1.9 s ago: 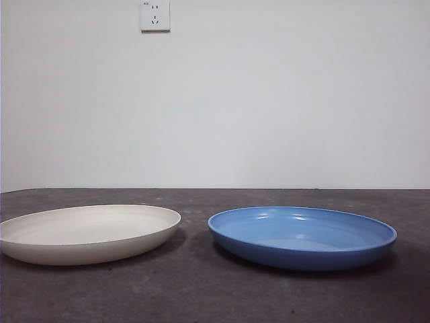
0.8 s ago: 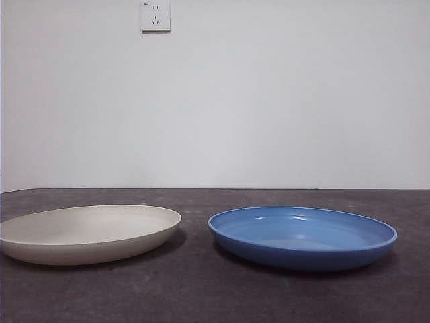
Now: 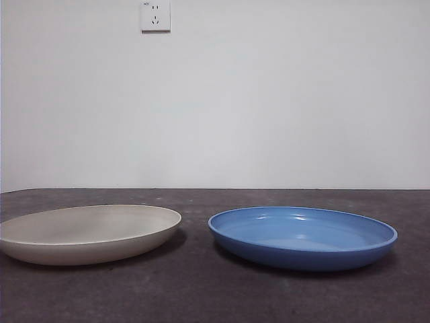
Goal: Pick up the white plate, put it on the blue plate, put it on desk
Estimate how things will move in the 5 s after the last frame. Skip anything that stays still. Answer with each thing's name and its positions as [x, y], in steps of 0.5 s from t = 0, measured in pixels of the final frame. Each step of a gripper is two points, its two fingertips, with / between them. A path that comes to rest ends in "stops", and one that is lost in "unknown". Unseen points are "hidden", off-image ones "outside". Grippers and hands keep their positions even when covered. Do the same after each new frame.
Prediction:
white plate: [89, 234] [89, 234] [89, 234] [89, 234] [89, 234] [89, 234] [89, 234] [100, 231] [110, 213] [142, 170] [230, 149]
left gripper: outside outside outside outside [64, 114]/[0, 158] [69, 173]/[1, 220] [71, 195]/[5, 239] [55, 214]/[23, 220] [42, 211]/[26, 218] [71, 167]/[55, 174] [147, 144]/[133, 152]

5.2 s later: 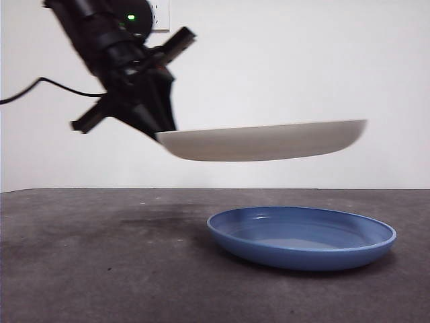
white plate: [262, 141] [297, 167] [312, 208] [312, 219] [306, 227] stops
left gripper: [175, 136]/[162, 143] [213, 162]/[202, 170] [227, 200]/[216, 204] [232, 208]/[217, 211] [247, 198]/[215, 212] [251, 156]/[204, 181] [231, 81]/[182, 111] outside outside outside outside

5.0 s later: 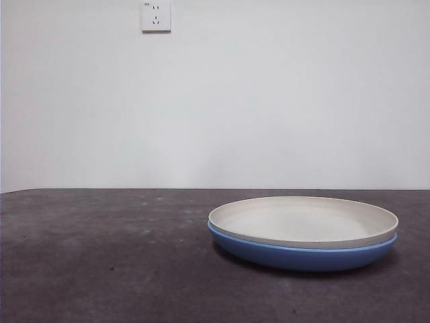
white plate: [303, 227] [303, 227] [303, 227] [303, 227] [300, 226] [294, 224] [287, 221] [245, 188] [204, 190] [206, 219] [208, 224]
blue plate: [302, 238] [302, 238] [302, 238] [302, 238] [300, 238] [296, 236] [293, 231] [249, 199] [208, 202] [210, 230] [211, 235]
right gripper: outside [370, 48]/[429, 86] [333, 172]/[405, 213] [322, 200]/[395, 239] [329, 214]/[389, 239] [349, 224]/[383, 226] [357, 218]/[375, 212] [315, 189]/[333, 184] [277, 196]/[292, 194] [280, 223]/[295, 221] [277, 223]/[302, 231]

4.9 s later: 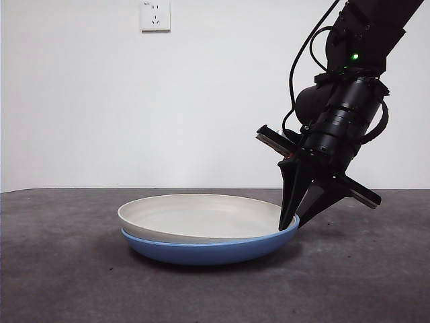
right gripper: [282, 230]/[296, 229] [266, 204]/[320, 234] [302, 103]/[376, 131] outside outside outside outside outside outside outside outside

